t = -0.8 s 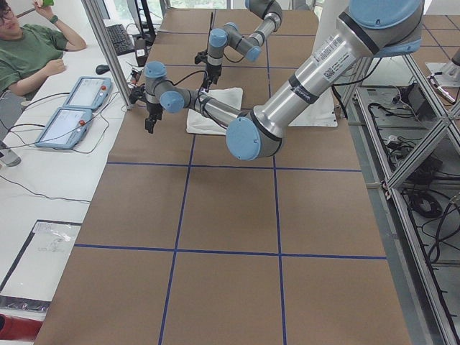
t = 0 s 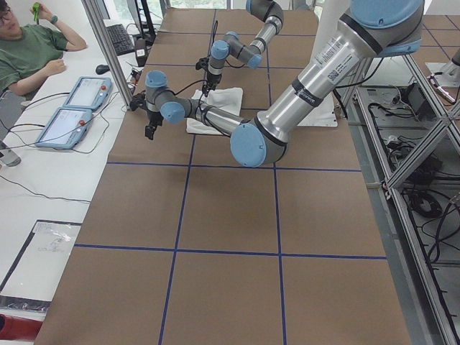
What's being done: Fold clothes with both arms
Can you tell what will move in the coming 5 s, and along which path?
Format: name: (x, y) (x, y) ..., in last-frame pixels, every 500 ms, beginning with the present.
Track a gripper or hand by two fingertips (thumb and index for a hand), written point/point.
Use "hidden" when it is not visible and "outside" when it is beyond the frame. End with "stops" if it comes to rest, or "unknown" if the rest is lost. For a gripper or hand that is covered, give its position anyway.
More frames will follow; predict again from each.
robot's left gripper: (151, 139)/(160, 126) (152, 139)/(160, 126) (153, 142)/(161, 129) (153, 144)/(162, 131) (153, 145)/(162, 132) (154, 144)/(162, 131) (154, 143)/(162, 130) (154, 141)/(163, 128) (158, 142)/(167, 128) (146, 148)/(159, 136) (141, 177)/(156, 162)
robot's right gripper: (206, 95)/(211, 91) (204, 90)/(204, 90) (197, 87)/(198, 87) (189, 90)/(194, 82) (203, 100)/(207, 90) (206, 107)/(209, 95) (188, 100)/(192, 89) (177, 93)/(182, 82) (176, 78)/(179, 68) (180, 49)/(180, 40) (194, 24)/(192, 16)

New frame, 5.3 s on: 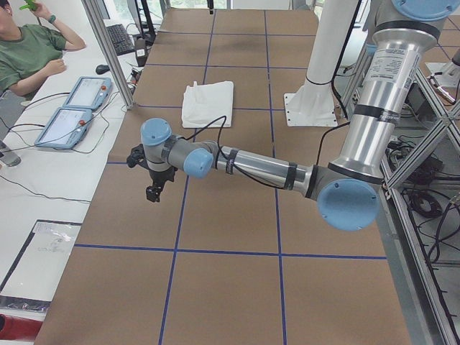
hand on the left: (62, 60)/(65, 65) (62, 60)/(65, 65) (62, 60)/(65, 65) (62, 60)/(65, 65) (43, 53)/(46, 58) (35, 51)/(37, 56) (45, 57)/(47, 62) (53, 60)/(56, 65) (55, 54)/(57, 59) (55, 50)/(58, 54) (51, 52)/(55, 56)
hand on the right: (29, 9)/(33, 4) (30, 7)/(34, 2) (30, 8)/(33, 2) (29, 8)/(33, 2) (29, 8)/(33, 2) (29, 8)/(33, 2) (29, 9)/(33, 3) (29, 9)/(34, 4) (33, 8)/(38, 3) (36, 12)/(41, 8) (39, 26)/(42, 26)
robot's left gripper: (157, 200)/(170, 181) (181, 229)/(190, 207) (193, 246)/(201, 221) (193, 255)/(200, 229) (194, 253)/(202, 228) stops
robot's right gripper: (210, 14)/(208, 8) (228, 8)/(227, 2) (234, 4)/outside (237, 3)/outside stops

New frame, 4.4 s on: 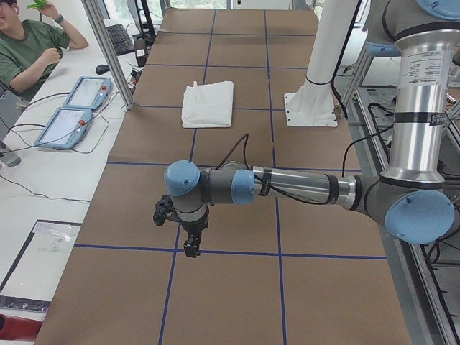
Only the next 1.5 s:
hand on the left: (56, 49)/(58, 54) (52, 51)/(56, 56) (48, 54)/(53, 58) (45, 56)/(50, 60)
hand on the right: (35, 8)/(40, 3) (38, 22)/(41, 21) (41, 36)/(43, 39) (45, 50)/(44, 57)

